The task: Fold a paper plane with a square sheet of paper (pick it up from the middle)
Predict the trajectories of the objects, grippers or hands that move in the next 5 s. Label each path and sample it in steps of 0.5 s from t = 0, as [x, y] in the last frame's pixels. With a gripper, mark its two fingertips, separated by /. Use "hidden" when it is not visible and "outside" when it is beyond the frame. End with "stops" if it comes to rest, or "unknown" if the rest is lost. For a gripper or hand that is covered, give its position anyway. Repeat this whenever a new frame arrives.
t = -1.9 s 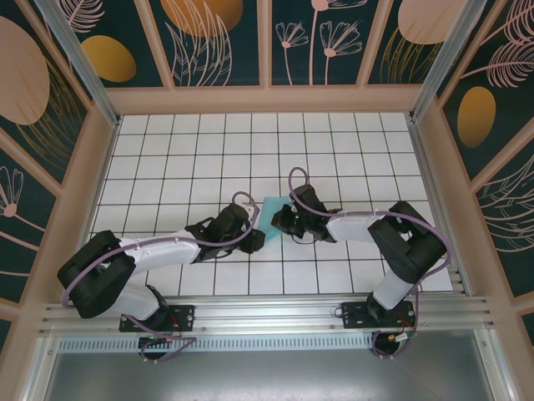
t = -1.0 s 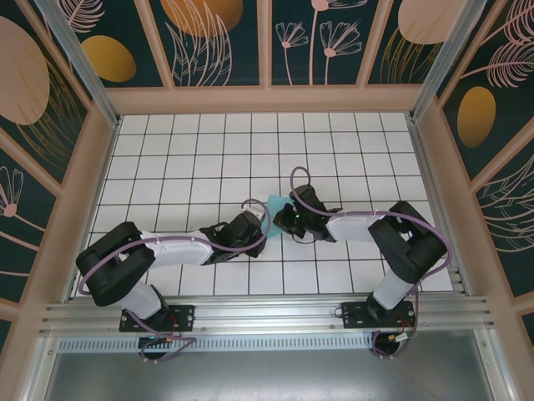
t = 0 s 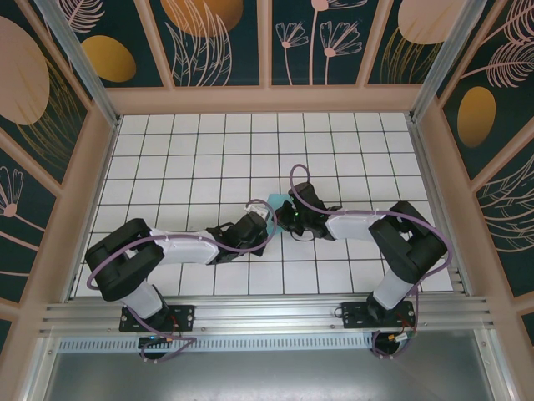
turquoise paper sheet: [277, 216] [274, 212] [271, 213] [271, 214] [269, 215] [267, 217] [262, 219] [260, 219] [268, 218] [275, 218] [269, 217]
robot's left gripper: [259, 234]/[263, 236] [259, 233]/[259, 233] [260, 235]/[260, 235] [259, 235]/[259, 235] [260, 237]/[260, 237] [257, 239]/[257, 239] [253, 241]/[253, 241] [251, 239]/[251, 239] [252, 240]/[253, 239] stops
robot's right gripper: [274, 218]/[275, 219] [271, 214]/[278, 219] [281, 195]/[293, 201] [301, 195]/[311, 199] [296, 205]/[305, 208] [274, 213]/[279, 214] [265, 216]/[269, 217] [263, 215]/[266, 216] [268, 219]/[270, 220] [282, 229]/[285, 230] [276, 214]/[280, 215]

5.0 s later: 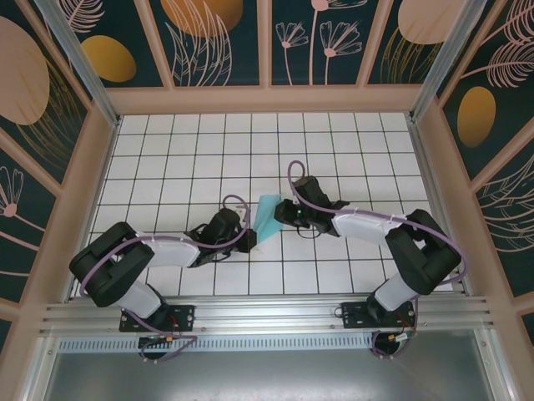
robot's right gripper: [276, 214]/[280, 215] [267, 218]/[270, 219] [260, 220]/[263, 221] [258, 217]/[261, 218] [259, 218]/[262, 219] [262, 217]/[266, 218] [257, 218]/[260, 219] [256, 216]/[260, 217] [258, 217]/[261, 218] stops

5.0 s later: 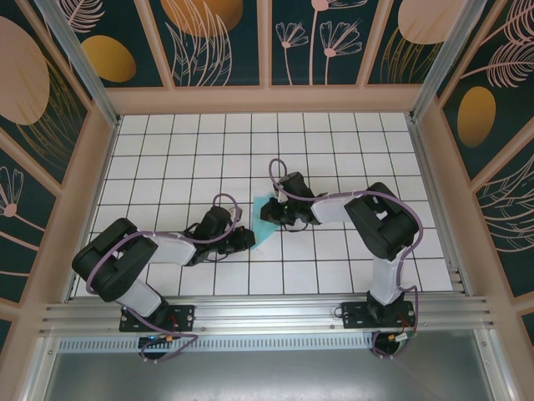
robot's right gripper: [262, 216]/[264, 217] [261, 216]/[264, 217] [256, 213]/[260, 214] [255, 218]/[259, 219] [256, 217]/[259, 218] [253, 215]/[256, 216] [254, 217]/[257, 218] [256, 214]/[260, 215] [256, 217]/[258, 218] [256, 225]/[258, 226] [256, 225]/[258, 225]

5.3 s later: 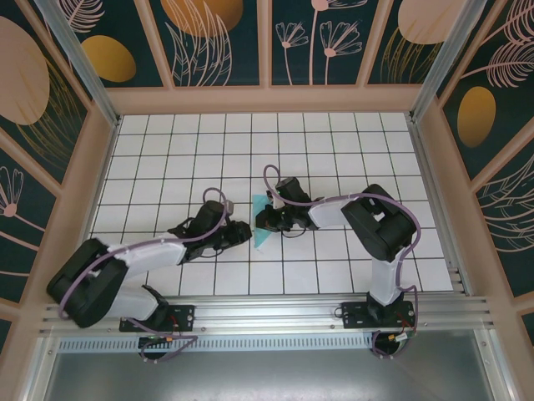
robot's left gripper: [244, 235]/[251, 233] [251, 232]/[251, 232] [260, 236]/[261, 236] [260, 242]/[260, 242] [260, 243]/[261, 243] [260, 247]/[260, 247] [253, 243]/[253, 243] [257, 232]/[257, 232] [257, 237]/[258, 237] stops

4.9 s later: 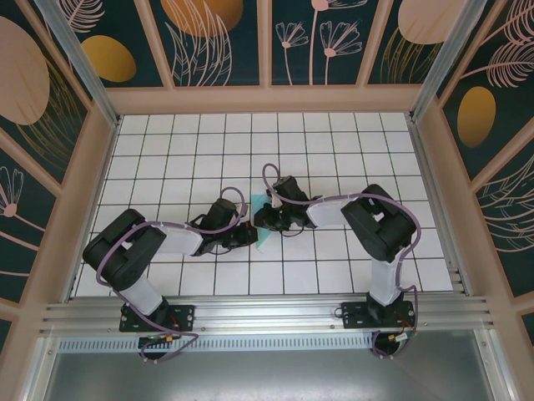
robot's left gripper: [258, 238]/[258, 238] [258, 238]/[258, 238] [259, 238]/[259, 238] [259, 238]/[259, 238] [260, 237]/[260, 237] [260, 237]/[260, 237] [257, 238]/[257, 238] [246, 233]/[247, 233] [247, 227]/[248, 227] [259, 231]/[260, 231] [259, 233]/[259, 233]
robot's right gripper: [255, 223]/[259, 224] [267, 201]/[270, 202] [257, 212]/[259, 213] [263, 202]/[265, 203] [265, 192]/[267, 194] [276, 178]/[279, 179] [272, 187]/[275, 188] [265, 213]/[268, 213] [266, 213]/[269, 214] [266, 213]/[269, 214] [260, 213]/[263, 214]

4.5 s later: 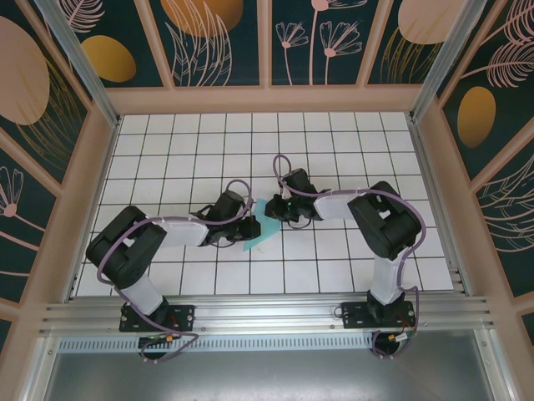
robot's left gripper: [259, 231]/[260, 231] [259, 233]/[259, 233] [259, 233]/[259, 233] [255, 242]/[256, 242] [251, 251]/[252, 251] [242, 263]/[243, 262] [250, 236]/[251, 236] [251, 241]/[252, 241] stops
robot's right gripper: [266, 213]/[269, 214] [260, 213]/[263, 214] [258, 216]/[260, 217] [257, 218]/[259, 218] [256, 218]/[258, 219] [256, 218]/[257, 218] [255, 217]/[257, 218] [255, 217]/[257, 218] [254, 211]/[256, 212] [253, 224]/[255, 224] [259, 215]/[261, 216]

